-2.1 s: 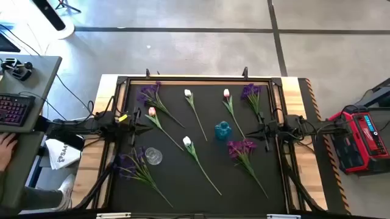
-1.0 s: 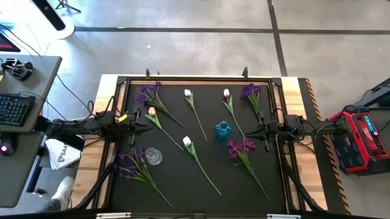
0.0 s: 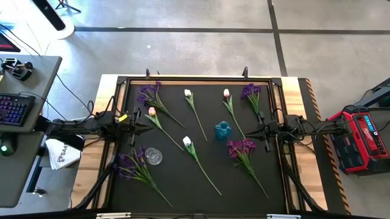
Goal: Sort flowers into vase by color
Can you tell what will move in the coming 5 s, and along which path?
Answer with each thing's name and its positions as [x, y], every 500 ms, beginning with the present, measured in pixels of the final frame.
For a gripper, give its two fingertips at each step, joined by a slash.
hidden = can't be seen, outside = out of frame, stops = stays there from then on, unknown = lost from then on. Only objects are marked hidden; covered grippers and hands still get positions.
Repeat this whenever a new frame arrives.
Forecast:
purple flower bunch: [157, 102] [157, 102] [157, 102] [157, 102] [157, 102] [157, 102] [157, 102] [157, 102] [161, 99] [169, 81] [164, 92]
left gripper: [153, 127]/[153, 128] [153, 125]/[153, 126] [151, 114]/[151, 115] [148, 104]/[149, 107] [158, 94]/[161, 102] [164, 93]/[164, 104] [166, 99]/[160, 109] [166, 103]/[159, 111] [165, 106]/[162, 109] [167, 95]/[166, 96] [162, 105]/[162, 107]

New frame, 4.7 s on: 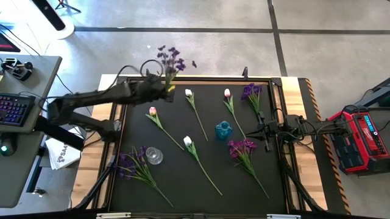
purple flower bunch: [172, 72] [159, 104] [147, 136] [147, 138] [149, 133] [156, 137] stops
left gripper: [168, 88]/[167, 90] [158, 117]/[158, 119] [148, 145]/[149, 148] [147, 147]/[149, 150] [150, 143]/[151, 146] [152, 144]/[155, 148] [149, 147]/[152, 156] [142, 139]/[144, 149] [131, 113]/[136, 124] [150, 104]/[153, 116] [177, 94]/[180, 105]

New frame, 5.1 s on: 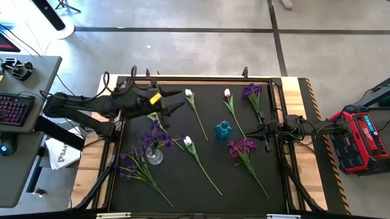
pink tulip: [160, 126] [160, 126] [160, 126] [160, 126] [160, 126] [160, 126] [160, 126] [160, 126] [162, 123] [164, 118] [167, 112]
left gripper: [182, 91]/[185, 102] [154, 85]/[158, 94] [141, 88]/[147, 92] [135, 94]/[140, 103] [137, 105]/[141, 114] [144, 112]/[143, 122] [154, 114]/[149, 124] [159, 118]/[153, 126] [163, 119]/[157, 124] [165, 116]/[162, 119] [169, 111]/[167, 113]

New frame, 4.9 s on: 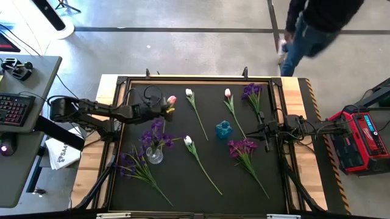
pink tulip: [166, 114] [171, 101] [176, 87] [197, 98] [218, 113] [221, 115] [222, 118] [229, 113] [236, 107] [230, 113] [226, 116]
left gripper: [168, 114]/[166, 116] [173, 99]/[173, 101] [179, 84]/[180, 86] [200, 95]/[200, 96] [220, 109]/[220, 111] [223, 111]/[223, 113] [224, 113]/[222, 119] [207, 110]/[208, 120] [187, 104]/[193, 115] [170, 99]/[177, 106] [156, 101]/[162, 107]
right gripper: [245, 134]/[245, 136] [249, 127]/[249, 129] [253, 120]/[253, 122] [245, 115]/[245, 122] [233, 112]/[233, 123] [223, 115]/[223, 122] [218, 117]/[217, 120] [225, 112]/[225, 114] [233, 107]/[233, 109] [228, 113]/[228, 115] [224, 115]/[224, 117]

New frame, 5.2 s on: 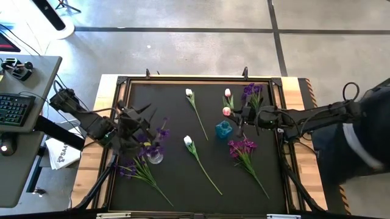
pink tulip: [226, 116] [231, 111] [233, 108] stops
left gripper: [151, 103]/[157, 108] [145, 98]/[151, 103] [141, 95]/[147, 100] [142, 95]/[147, 101] [144, 95]/[146, 101] [142, 106]/[145, 113] [136, 135]/[141, 142] [136, 148]/[142, 156] [139, 151]/[147, 160] [145, 151]/[154, 161] [149, 150]/[158, 160]
right gripper: [224, 114]/[224, 116] [230, 108]/[229, 116] [235, 110]/[233, 121] [236, 124]/[235, 136] [237, 139]/[237, 150] [238, 147]/[239, 159] [238, 146]/[239, 158] [238, 145]/[239, 158] [237, 145]/[238, 157] stops

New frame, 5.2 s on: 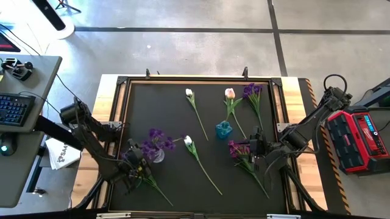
purple flower bunch: [157, 145] [154, 139] [151, 133] [148, 124] [156, 108] [171, 101] [171, 97] [167, 99] stops
clear glass vase: [156, 154] [156, 144] [156, 135] [154, 124] [154, 114] [162, 112] stops
left gripper: [149, 150]/[158, 159] [149, 141]/[159, 149] [149, 132]/[159, 140] [148, 121]/[158, 129] [149, 109]/[157, 119] [158, 107]/[164, 117] [160, 106]/[166, 116] [158, 106]/[165, 117] [154, 105]/[162, 119] [152, 118]/[157, 133] [155, 151]/[152, 165]
right gripper: [235, 144]/[236, 156] [235, 144]/[236, 156] [235, 144]/[236, 156] [235, 143]/[235, 155] [234, 139]/[233, 151] [233, 138]/[232, 150] [233, 138]/[232, 150] [233, 138]/[232, 150] [233, 138]/[232, 150] [233, 136]/[231, 148] [234, 129]/[231, 142]

